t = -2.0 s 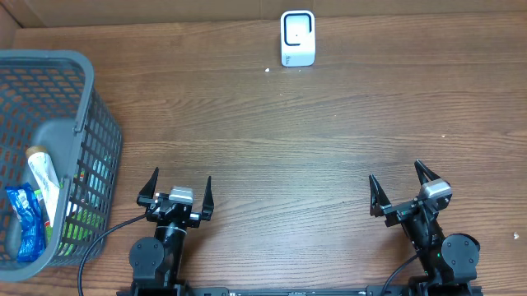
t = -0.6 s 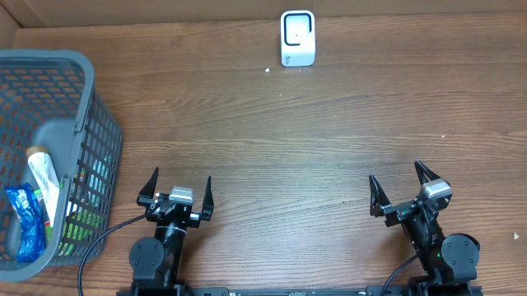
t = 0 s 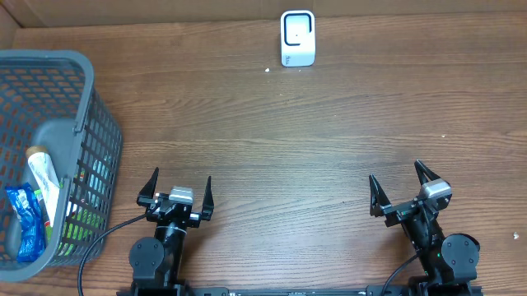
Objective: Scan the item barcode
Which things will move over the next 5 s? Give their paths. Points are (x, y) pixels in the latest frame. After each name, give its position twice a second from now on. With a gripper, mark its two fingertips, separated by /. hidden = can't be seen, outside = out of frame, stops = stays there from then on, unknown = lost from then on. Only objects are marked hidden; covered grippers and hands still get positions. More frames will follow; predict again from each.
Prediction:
robot's left gripper: (159, 170)/(204, 177) (159, 170)/(204, 177) (159, 170)/(204, 177) (159, 170)/(204, 177) (159, 170)/(204, 177) (159, 169)/(204, 176) (166, 168)/(210, 178) (161, 145)/(210, 161) (163, 102)/(211, 116) (162, 81)/(206, 84) (5, 137)/(54, 99)

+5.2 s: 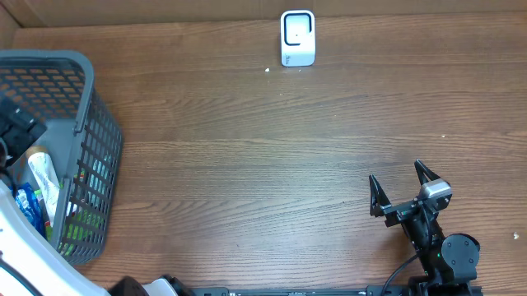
white tube with gold cap: (48, 186) (48, 186) (48, 186) (48, 185) (51, 184) (51, 154) (59, 144) (67, 150) stops
robot's left gripper: outside/(22, 126) outside/(29, 143) (27, 187)/(52, 160) (36, 182)/(57, 162) (49, 177)/(50, 177) (27, 125)/(27, 125) outside/(14, 74) (19, 136)/(43, 112) (52, 160)/(71, 140) (66, 171)/(84, 153) (68, 173)/(85, 154)

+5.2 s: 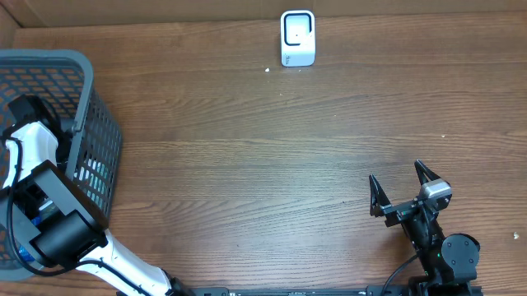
white tube with gold cap: (67, 150) (59, 143) (41, 97) (105, 68) (184, 97) (214, 131) (217, 142) stops
robot's left gripper: (72, 171)/(84, 158) (77, 169)/(78, 168) (24, 112)/(25, 111) (118, 73)/(120, 72) (204, 121)/(206, 121) (219, 155)/(221, 155) (212, 159)/(231, 158) (201, 130)/(224, 128) (174, 103)/(202, 100) (109, 122)/(149, 111) (61, 140)/(100, 120)

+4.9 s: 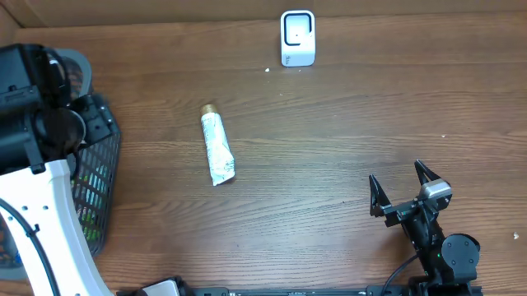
green snack packet: (64, 213) (64, 213) (64, 213) (64, 213) (64, 213) (64, 213) (65, 209) (68, 188) (69, 161) stops
robot's left gripper: (65, 139)/(104, 119) (24, 154)/(62, 123) (20, 206)/(47, 170) (52, 217)/(74, 184) (69, 221)/(89, 192) (67, 223)/(90, 187) (77, 210)/(78, 210) (52, 174)/(53, 174) (27, 144)/(27, 144) (18, 139)/(18, 139) (5, 170)/(38, 129)

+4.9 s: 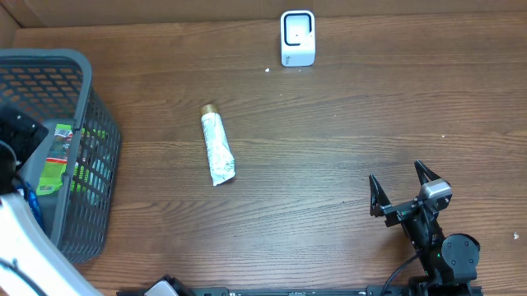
robot's left gripper: outside/(25, 126) (45, 168)/(76, 140) (77, 168)/(101, 153) (81, 165)/(81, 165) (27, 137)/(28, 136) (37, 161)/(73, 136) (31, 160)/(69, 138) (31, 159)/(70, 141) (65, 159)/(68, 157) (62, 150)/(62, 150) (17, 137)/(54, 105)

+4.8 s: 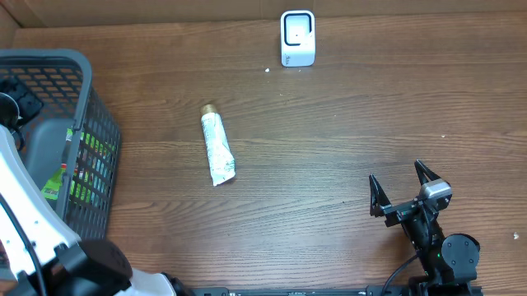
green snack packet: (72, 168) (72, 168) (72, 168) (70, 164) (55, 135) (98, 105) (211, 118) (269, 140) stops
robot's left gripper: (19, 113)/(25, 107) (63, 173)/(89, 141) (71, 188)/(94, 157) (84, 172)/(84, 172) (39, 137)/(40, 136) (90, 107)/(90, 107) (230, 120)/(231, 120) (252, 142)/(273, 138) (234, 106)/(268, 103) (107, 106)/(148, 89) (48, 130)/(88, 103)

